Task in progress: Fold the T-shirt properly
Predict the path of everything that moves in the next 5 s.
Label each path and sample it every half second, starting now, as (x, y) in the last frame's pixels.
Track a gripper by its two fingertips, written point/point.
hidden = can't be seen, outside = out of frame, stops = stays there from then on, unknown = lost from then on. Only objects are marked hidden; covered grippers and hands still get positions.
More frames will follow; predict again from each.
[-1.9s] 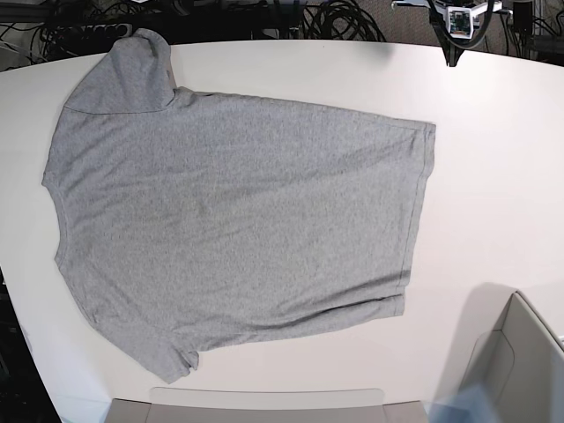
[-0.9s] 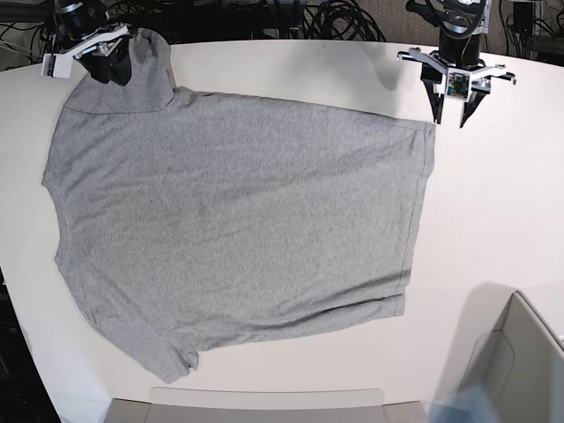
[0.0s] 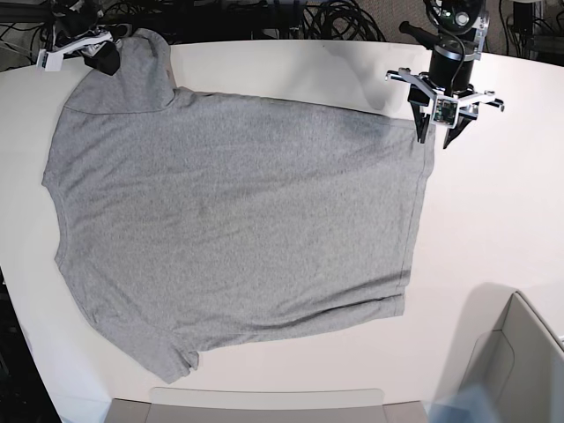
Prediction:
gray T-shirt: (224, 211) (224, 211) (224, 211) (224, 211) (224, 211) (224, 211) (224, 211) (224, 211) (225, 207) (226, 203) (240, 194)
robot's left gripper: (432, 130)/(413, 122) (431, 130)/(412, 122) (432, 137)/(413, 129) (432, 137)/(413, 130) (432, 137)/(413, 130) (437, 133)/(417, 129) (467, 146)/(452, 152) (438, 119)/(426, 125) (419, 129)/(408, 134) (413, 120)/(412, 120) (450, 95)/(449, 95)
robot's right gripper: (108, 68)/(96, 62) (94, 52)/(84, 44) (93, 62)/(82, 54) (82, 69)/(70, 62) (85, 80)/(74, 72) (113, 80)/(102, 72) (117, 73)/(107, 67) (115, 74)/(104, 67) (115, 74)/(104, 68) (103, 60)/(102, 60) (69, 66)/(69, 66)

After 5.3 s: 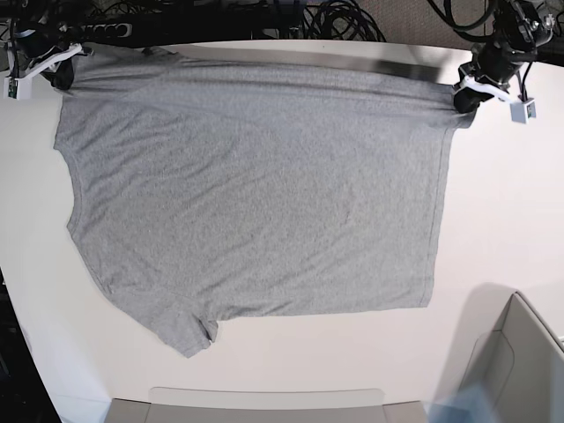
gray T-shirt: (249, 189) (248, 214) (250, 224) (250, 227) stops
robot's left gripper: (457, 102)/(455, 102) (455, 156)/(454, 157) (426, 185)/(425, 186) (424, 195)/(422, 196) (422, 209)/(421, 210) (423, 219)/(422, 220) (425, 227)/(416, 234) (425, 232)/(415, 237) (419, 196)/(408, 200) (440, 193)/(430, 198) (436, 191)/(426, 196)
robot's right gripper: (62, 79)/(61, 79) (58, 128)/(58, 128) (77, 178)/(76, 178) (74, 206)/(74, 206) (87, 212)/(86, 212) (93, 222)/(93, 222) (92, 233)/(74, 230) (55, 208)/(37, 202) (55, 120)/(41, 113) (68, 119)/(55, 113) (85, 155)/(71, 150)

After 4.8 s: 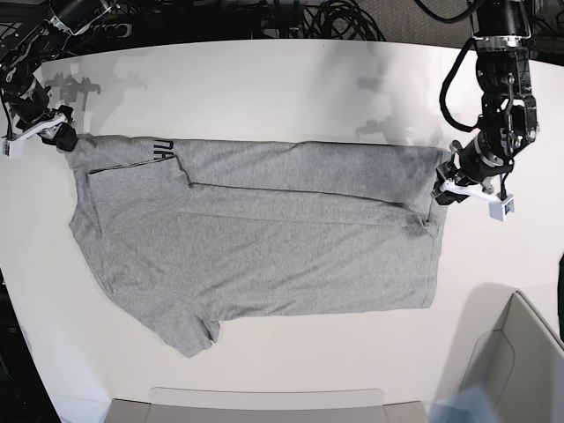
gray T-shirt: (252, 231) (252, 231) (252, 231) (252, 231) (252, 230) (252, 219) (260, 176) (264, 153) (262, 147) stops
robot's left gripper: (438, 193)/(428, 197) (433, 179)/(420, 185) (437, 166)/(425, 173) (442, 163)/(428, 168) (425, 167)/(417, 169) (427, 143)/(425, 144) (450, 100)/(448, 101) (458, 65)/(456, 65) (470, 74)/(458, 75) (498, 81)/(487, 83) (490, 135)/(478, 137)
robot's right gripper: (66, 143)/(53, 137) (91, 156)/(77, 151) (87, 150)/(73, 145) (83, 148)/(69, 143) (79, 160)/(69, 156) (73, 141)/(71, 140) (74, 94)/(72, 94) (75, 84)/(72, 84) (72, 81)/(61, 82) (52, 74)/(41, 74) (43, 172)/(30, 174)

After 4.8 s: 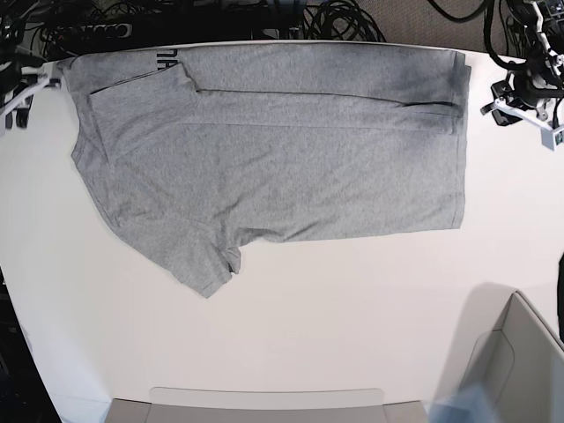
robot's left gripper: (501, 106)/(489, 109) (468, 158)/(455, 158) (457, 160)/(444, 160) (449, 156)/(437, 157) (449, 156)/(437, 157) (448, 157)/(435, 158) (448, 156)/(435, 157) (451, 159)/(437, 160) (480, 201)/(466, 207) (458, 205)/(444, 211) (452, 204)/(437, 208)
robot's right gripper: (25, 113)/(13, 113) (82, 236)/(65, 243) (153, 249)/(140, 255) (145, 238)/(144, 238) (150, 189)/(149, 189) (121, 238)/(107, 240) (135, 232)/(123, 230) (152, 243)/(142, 239) (158, 237)/(147, 233) stops

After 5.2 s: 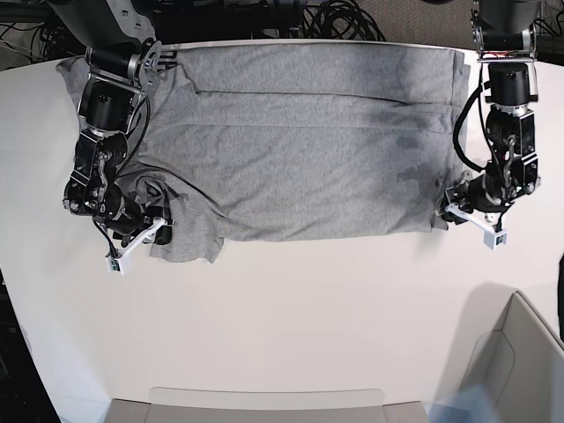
gray T-shirt: (268, 142) (268, 142) (268, 142) (268, 142) (268, 144) (271, 149) (269, 148) (264, 139) (264, 127) (263, 115) (252, 108)
robot's left gripper: (451, 205)/(436, 208) (468, 209)/(454, 213) (456, 204)/(443, 209) (437, 218)/(424, 223) (432, 219)/(431, 220) (450, 236)/(448, 236) (448, 233)/(447, 233) (464, 201)/(463, 201) (463, 183)/(462, 183) (459, 169)/(458, 169) (456, 139)/(454, 139)
robot's right gripper: (163, 235)/(152, 233) (162, 235)/(151, 233) (162, 235)/(150, 233) (162, 238)/(153, 237) (161, 245)/(160, 245) (157, 281)/(156, 281) (153, 294)/(152, 294) (145, 262)/(144, 262) (111, 219)/(110, 219) (66, 177)/(65, 177) (76, 132)/(75, 132)

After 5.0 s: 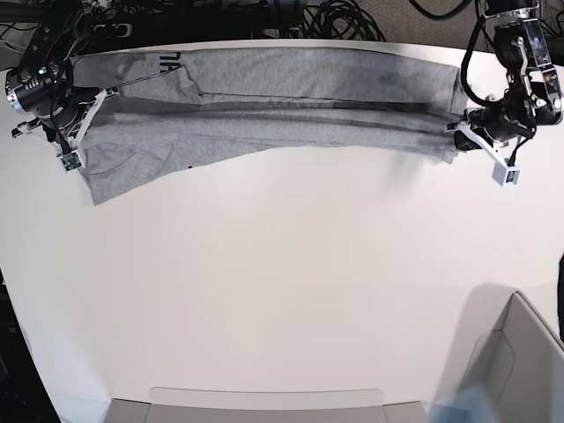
gray T-shirt: (252, 108) (249, 107) (249, 107) (252, 107) (266, 108) (278, 109) (284, 109) stops
robot's left gripper: (456, 139)/(454, 139) (454, 131)/(453, 130) (460, 117)/(449, 115) (467, 135)/(448, 132) (442, 133)/(426, 133) (478, 129)/(461, 131) (490, 153)/(473, 154) (501, 118)/(481, 119) (507, 109)/(491, 111) (486, 106)/(469, 108) (463, 101)/(455, 102)
robot's right gripper: (76, 132)/(75, 132) (80, 119)/(79, 119) (88, 109)/(77, 113) (95, 107)/(83, 111) (94, 111)/(82, 116) (93, 115)/(81, 119) (93, 118)/(81, 122) (105, 119)/(93, 124) (104, 119)/(92, 124) stops

